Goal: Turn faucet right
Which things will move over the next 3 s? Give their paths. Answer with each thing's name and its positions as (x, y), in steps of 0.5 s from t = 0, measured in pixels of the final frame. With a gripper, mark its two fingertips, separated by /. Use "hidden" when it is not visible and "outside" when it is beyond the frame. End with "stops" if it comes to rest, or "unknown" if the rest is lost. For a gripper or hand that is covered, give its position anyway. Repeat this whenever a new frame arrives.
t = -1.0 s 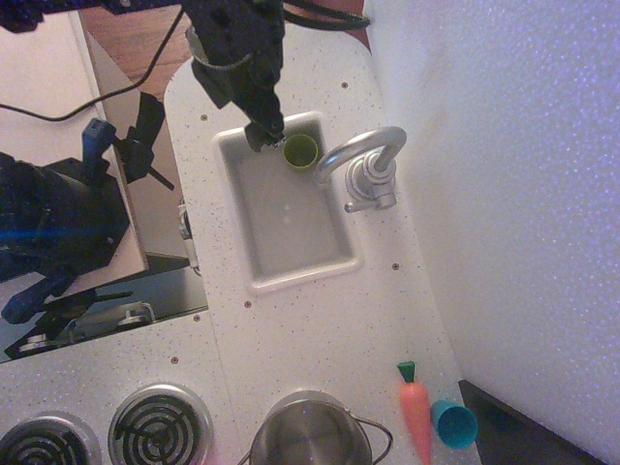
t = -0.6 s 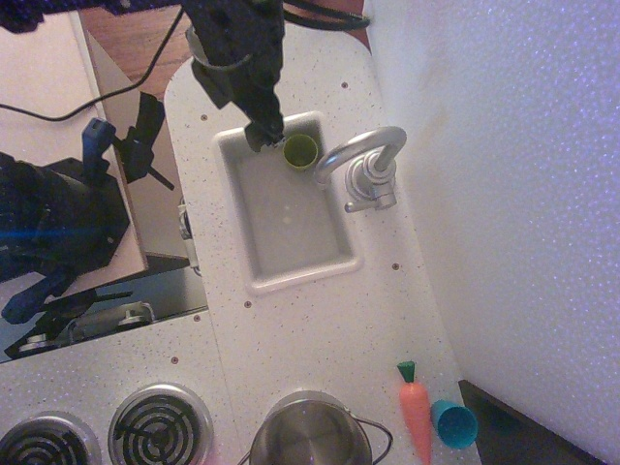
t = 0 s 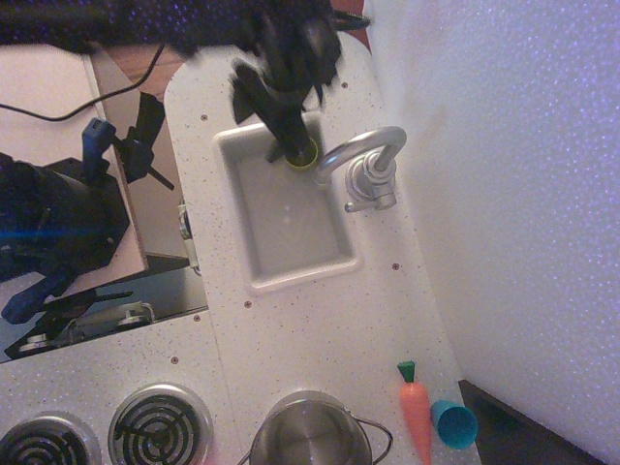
silver curved faucet: (368, 161) (373, 169) (385, 177) (387, 178) (391, 178) stops
black robot gripper: (272, 160)/(303, 160) (318, 200)/(336, 206) (347, 230)/(365, 238) (353, 241)/(371, 249) (372, 266)/(389, 280) (376, 279)/(392, 291) (377, 280)/(393, 293)

